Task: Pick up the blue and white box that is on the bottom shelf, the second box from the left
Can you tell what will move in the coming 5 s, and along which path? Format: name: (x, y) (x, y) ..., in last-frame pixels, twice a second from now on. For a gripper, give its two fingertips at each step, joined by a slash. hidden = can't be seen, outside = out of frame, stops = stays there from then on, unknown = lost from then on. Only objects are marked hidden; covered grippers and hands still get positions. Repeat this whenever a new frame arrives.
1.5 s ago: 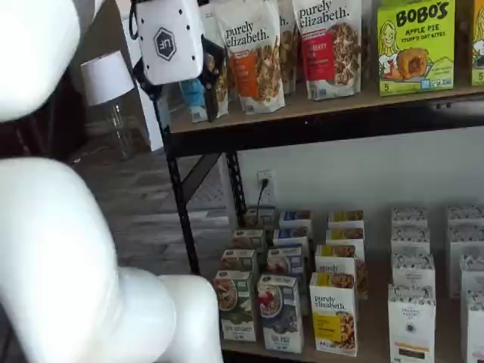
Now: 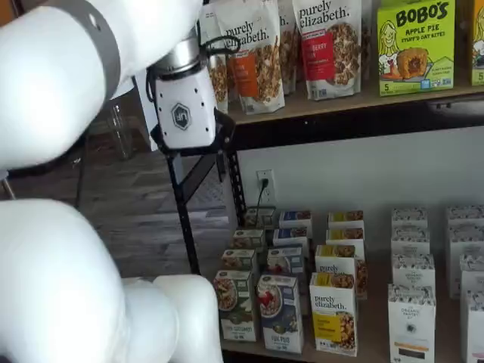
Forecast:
gripper: (181, 177)/(221, 175) (190, 207)/(228, 206) (197, 227)/(234, 227) (200, 241)/(235, 241) (203, 254)/(237, 255) (215, 257)/(247, 256) (225, 264)/(257, 265) (230, 273)/(261, 274) (229, 278)/(259, 280) (231, 284)/(260, 284) (233, 285)/(262, 285)

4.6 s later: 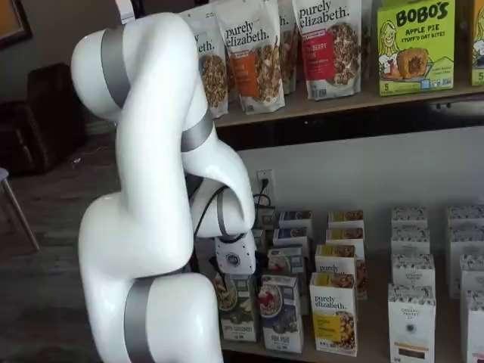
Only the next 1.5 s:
gripper: (231, 284)/(260, 285) (234, 284)/(262, 285) (240, 283)/(268, 283) (248, 281)/(275, 281)

